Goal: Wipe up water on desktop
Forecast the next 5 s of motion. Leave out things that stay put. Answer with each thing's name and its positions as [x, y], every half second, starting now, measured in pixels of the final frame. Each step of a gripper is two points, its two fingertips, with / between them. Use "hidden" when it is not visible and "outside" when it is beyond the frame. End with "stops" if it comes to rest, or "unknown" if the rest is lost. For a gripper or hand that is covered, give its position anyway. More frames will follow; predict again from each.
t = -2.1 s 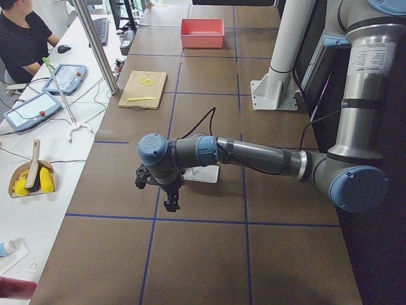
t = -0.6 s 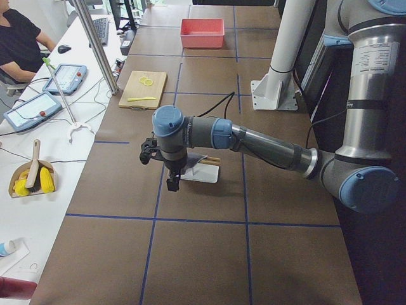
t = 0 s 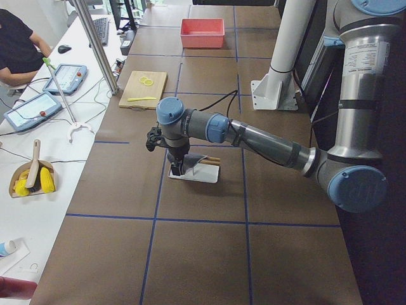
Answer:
dark grey cloth: [185, 161] [185, 161] [185, 161] [184, 159] [179, 147] [175, 136] [180, 112] [186, 93] [193, 85] [199, 78] [202, 73]
left gripper: [174, 174]/[180, 175] [177, 166]/[181, 166] [177, 161]/[181, 162] [177, 155]/[180, 155] [175, 141]/[177, 141] [173, 127]/[175, 127] [179, 103]/[182, 103] [187, 84]/[189, 84] [193, 77]/[196, 77] [200, 69]/[203, 69] [203, 65]/[206, 65]
right gripper: outside outside outside [203, 7]/[205, 7] [203, 10]/[205, 10] [202, 12]/[204, 12] [199, 21]/[201, 22] [198, 30]/[201, 32] [205, 41]/[207, 42] [212, 51]/[214, 53] [215, 57]/[217, 58]

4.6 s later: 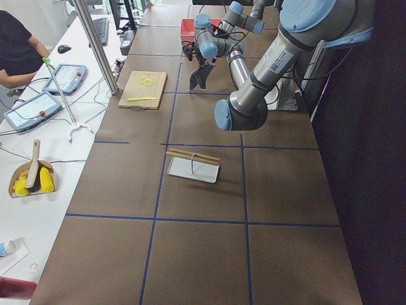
dark grey cloth: [200, 76] [202, 72] [204, 70] [204, 69] [204, 68] [210, 65] [220, 64] [219, 65] [216, 64] [214, 62] [212, 68]
left gripper: [202, 67]/[204, 67] [204, 64]/[206, 64] [205, 61]/[207, 61] [204, 61]/[207, 61] [203, 61]/[206, 61] [192, 72]/[196, 71] [182, 88]/[187, 87] [175, 104]/[178, 102] [168, 116]/[171, 115] [160, 127]/[164, 128] [157, 134]/[160, 134]
right gripper: [214, 53]/[216, 55] [215, 58]/[217, 59] [215, 60]/[217, 62] [214, 58]/[216, 60] [213, 56]/[215, 58] [216, 52]/[217, 54] [221, 54]/[223, 54] [219, 58]/[221, 58] [216, 57]/[219, 57] [213, 56]/[216, 56] [211, 63]/[213, 63]

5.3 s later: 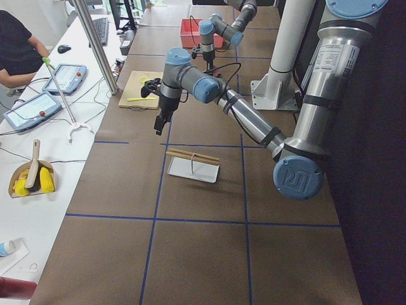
dark grey cloth: [211, 76] [210, 71] [209, 66] [209, 66] [209, 72] [209, 77] [205, 53] [202, 31] [204, 15] [204, 23] [204, 32]
left gripper: [157, 134]/[160, 135] [157, 134]/[161, 134] [158, 134]/[162, 134] [158, 133]/[162, 134] [158, 132]/[162, 133] [158, 132]/[162, 132] [159, 132]/[162, 133] [160, 132]/[164, 133] [162, 132]/[165, 133] [163, 136]/[167, 136] [165, 144]/[169, 145]
right gripper: [209, 72]/[211, 72] [208, 67]/[211, 67] [208, 62]/[210, 62] [207, 62]/[210, 62] [207, 68]/[210, 68] [207, 74]/[210, 74] [205, 46]/[208, 46] [204, 20]/[207, 20] [205, 4]/[208, 4] [204, 6]/[206, 6] [203, 10]/[205, 10]

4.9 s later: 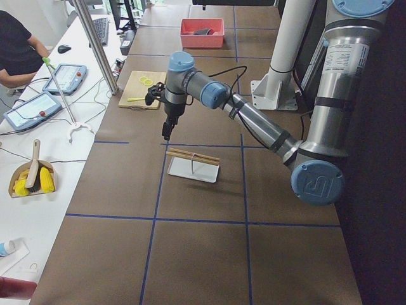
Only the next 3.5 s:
left gripper: [164, 139]/[168, 140] [168, 163]/[173, 164] [172, 183]/[176, 184] [175, 202]/[180, 203] [178, 221]/[183, 222] [177, 222]/[182, 223] [175, 220]/[181, 221] [175, 220]/[181, 220]

